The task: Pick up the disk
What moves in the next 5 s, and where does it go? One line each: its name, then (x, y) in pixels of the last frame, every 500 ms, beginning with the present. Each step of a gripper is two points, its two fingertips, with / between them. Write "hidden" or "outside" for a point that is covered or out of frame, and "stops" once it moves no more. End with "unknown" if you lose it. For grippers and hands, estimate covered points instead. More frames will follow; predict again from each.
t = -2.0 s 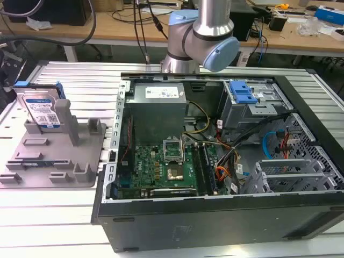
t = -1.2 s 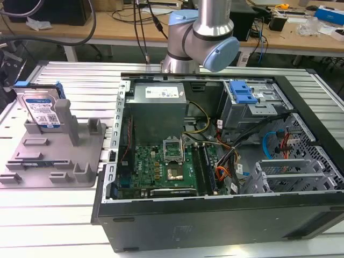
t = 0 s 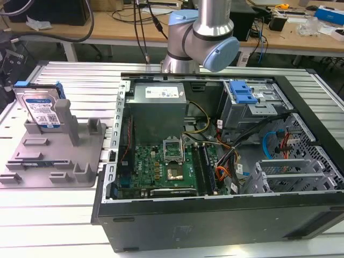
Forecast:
gripper: (12, 99)/(2, 108) (12, 100)/(1, 108) (12, 101)/(1, 108) (13, 101)/(0, 108) (15, 101)/(0, 108) (20, 97)/(0, 108) (21, 96)/(0, 108) (20, 96)/(0, 109) stops

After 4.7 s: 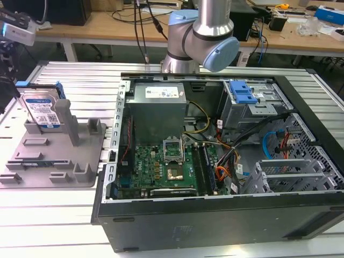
gripper: (18, 96)/(2, 112) (18, 97)/(4, 113) (18, 97)/(5, 113) (19, 95)/(6, 111) (22, 88)/(9, 103) (26, 81)/(14, 94) (28, 76)/(17, 87) (26, 76)/(15, 86) (26, 77)/(15, 88) (27, 78)/(16, 90) (27, 80)/(17, 91)

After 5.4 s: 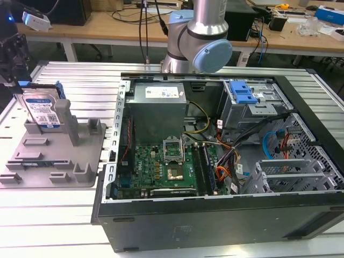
gripper: (28, 81)/(18, 93) (29, 83)/(19, 95) (29, 84)/(20, 97) (30, 86)/(21, 99) (30, 87)/(21, 100) (31, 88)/(22, 101) (30, 89)/(22, 101) (30, 90)/(23, 101) (29, 91)/(23, 101) stops

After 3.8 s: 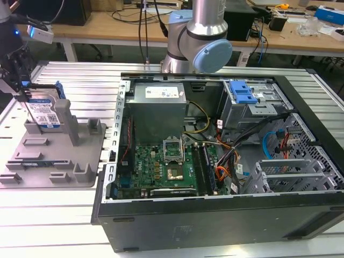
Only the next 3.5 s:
hard disk in blue caddy: (42, 108) (42, 108) (42, 108) (42, 108) (40, 102) (34, 88) (28, 75) (23, 61)

